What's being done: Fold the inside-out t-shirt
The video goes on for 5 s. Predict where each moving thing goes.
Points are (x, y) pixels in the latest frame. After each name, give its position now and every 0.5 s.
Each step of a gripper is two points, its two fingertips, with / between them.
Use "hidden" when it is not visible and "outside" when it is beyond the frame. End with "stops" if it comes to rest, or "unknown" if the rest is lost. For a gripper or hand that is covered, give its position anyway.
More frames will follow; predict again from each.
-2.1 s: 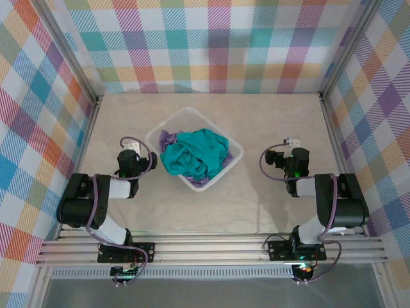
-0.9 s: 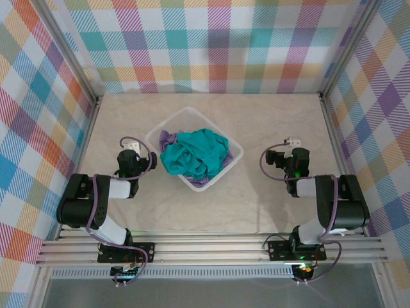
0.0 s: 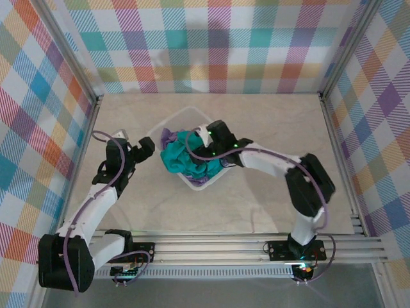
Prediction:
teal t-shirt: (193, 154) (225, 104) (272, 106) (267, 142) (267, 142) (267, 142) (267, 142) (267, 142) (267, 143) (265, 144) (260, 142)
white plastic basket: (195, 148) (195, 148) (194, 148) (192, 149) (182, 149) (134, 145) (121, 143) (110, 119) (106, 113) stops
purple garment: (196, 155) (196, 155) (196, 155) (192, 156) (183, 155) (135, 149) (122, 146) (108, 120) (106, 116) stops
robot's left gripper: (130, 151)/(148, 141) (140, 156)/(157, 146) (166, 165)/(178, 160) (121, 134)/(130, 131) (123, 135)/(140, 128) (121, 145)/(141, 136) (146, 138)/(154, 139) (138, 119)/(141, 120) (130, 109)/(145, 109) (173, 122)/(188, 120) (226, 146)/(236, 147)
robot's right gripper: (193, 154)/(207, 145) (240, 88)/(241, 87) (270, 92)/(279, 92) (241, 129)/(258, 127) (207, 157)/(221, 157) (168, 149)/(179, 149) (195, 145)/(207, 145) (220, 138)/(234, 140) (250, 130)/(269, 131) (261, 137)/(261, 137) (258, 125)/(258, 125)

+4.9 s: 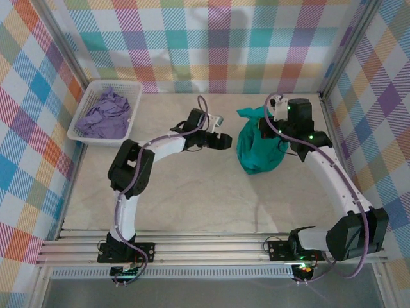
teal t-shirt: (263, 141) (245, 149) (227, 156) (211, 164) (211, 164) (209, 162) (206, 160) (202, 158) (202, 159) (200, 162) (216, 164)
robot's left gripper: (220, 141)/(231, 142) (225, 154)/(234, 155) (165, 131)/(183, 130) (155, 166)/(173, 163) (160, 182)/(169, 179) (162, 136)/(162, 136) (144, 103)/(144, 103) (174, 127)/(174, 127) (174, 128)/(174, 128) (173, 131)/(173, 131) (168, 142)/(183, 140)
robot's right gripper: (261, 122)/(261, 122) (251, 109)/(251, 109) (238, 86)/(238, 86) (232, 150)/(246, 147) (214, 170)/(223, 167) (228, 110)/(228, 110) (243, 86)/(243, 86) (230, 159)/(244, 154) (209, 158)/(221, 150) (176, 150)/(179, 145) (245, 149)/(245, 149)

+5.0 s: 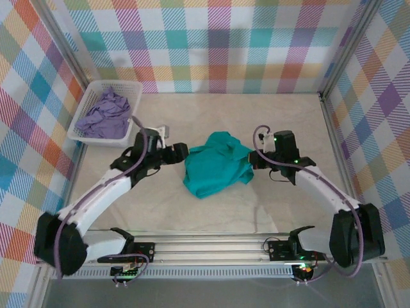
teal t-shirt: (217, 164) (217, 164) (217, 161) (214, 117) (210, 140) (206, 162) (206, 164) (206, 164) (206, 164) (205, 156) (203, 127)
robot's left gripper: (172, 151)/(186, 149) (182, 158)/(192, 157) (184, 145)/(184, 145) (138, 72)/(139, 72) (162, 113)/(162, 113) (168, 139)/(169, 139) (167, 139)/(168, 139) (167, 139)/(167, 139) (166, 139)/(166, 139) (160, 137)/(160, 137) (119, 93)/(119, 93)
robot's right gripper: (249, 157)/(249, 157) (249, 163)/(249, 163) (250, 150)/(250, 150) (266, 78)/(266, 78) (250, 121)/(255, 120) (232, 158)/(241, 158) (218, 141)/(226, 141) (218, 141)/(225, 140) (218, 144)/(221, 144) (222, 129)/(222, 129) (265, 88)/(265, 88)

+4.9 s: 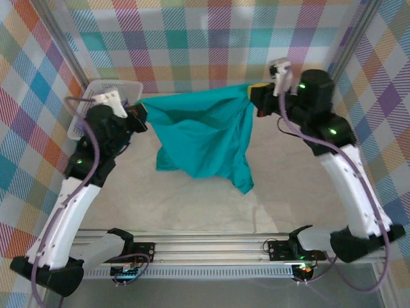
teal t-shirt: (204, 133) (202, 101) (200, 69) (201, 105) (202, 153) (202, 153) (202, 153) (204, 153) (206, 153) (208, 154) (209, 157)
robot's left gripper: (141, 105)/(141, 105) (126, 97)/(126, 97) (134, 44)/(135, 44) (152, 139)/(152, 139) (160, 192)/(170, 191) (217, 179)/(230, 188) (219, 180)/(229, 188) (223, 179)/(224, 179) (218, 163)/(218, 163) (216, 163)/(216, 163) (216, 160)/(217, 160)
robot's right gripper: (249, 88)/(249, 88) (261, 98)/(261, 98) (261, 30)/(261, 30) (257, 112)/(257, 112) (251, 168)/(251, 168) (247, 157)/(247, 157) (248, 158)/(248, 158) (253, 162)/(264, 161) (216, 199)/(223, 190) (210, 176)/(214, 171) (211, 162)/(216, 158)

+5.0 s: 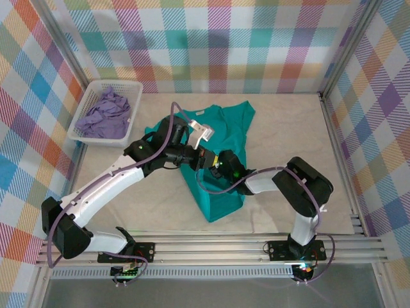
teal t-shirt: (209, 157) (208, 148) (209, 148) (207, 144) (202, 146) (202, 147) (202, 149) (202, 150) (202, 150) (202, 148) (198, 145)
robot's left gripper: (216, 159)/(217, 159) (223, 145)/(223, 145) (218, 151)/(218, 151) (217, 150)/(217, 150) (222, 139)/(222, 139) (197, 122)/(197, 122) (176, 117)/(176, 117) (183, 119)/(183, 119) (190, 121)/(190, 121) (203, 127)/(204, 127) (209, 116)/(209, 117)
robot's right gripper: (211, 162)/(216, 158) (209, 158)/(217, 153) (211, 156)/(217, 150) (216, 147)/(221, 138) (211, 147)/(218, 135) (220, 149)/(220, 149) (212, 147)/(212, 147) (206, 156)/(207, 154) (208, 158)/(210, 154) (211, 151)/(214, 144) (207, 151)/(214, 137)

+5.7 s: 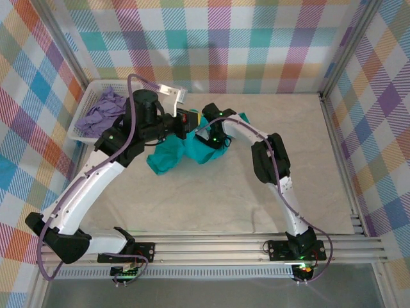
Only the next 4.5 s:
teal t-shirt: (194, 141) (196, 143) (199, 150) (197, 150) (197, 151) (206, 156) (203, 150) (204, 169) (208, 172) (207, 171)
robot's left gripper: (200, 116)/(200, 116) (189, 113)/(189, 113) (169, 112)/(169, 112) (148, 131)/(148, 131) (151, 158)/(155, 155) (189, 147)/(203, 146) (178, 138)/(178, 138) (161, 162)/(165, 159) (173, 152)/(190, 156) (196, 154)/(202, 158)
robot's right gripper: (208, 153)/(213, 144) (212, 153)/(212, 153) (207, 151)/(207, 151) (209, 139)/(209, 139) (218, 119)/(218, 119) (217, 129)/(217, 129) (219, 117)/(219, 117) (221, 157)/(221, 157) (225, 167)/(225, 167) (225, 165)/(225, 165)

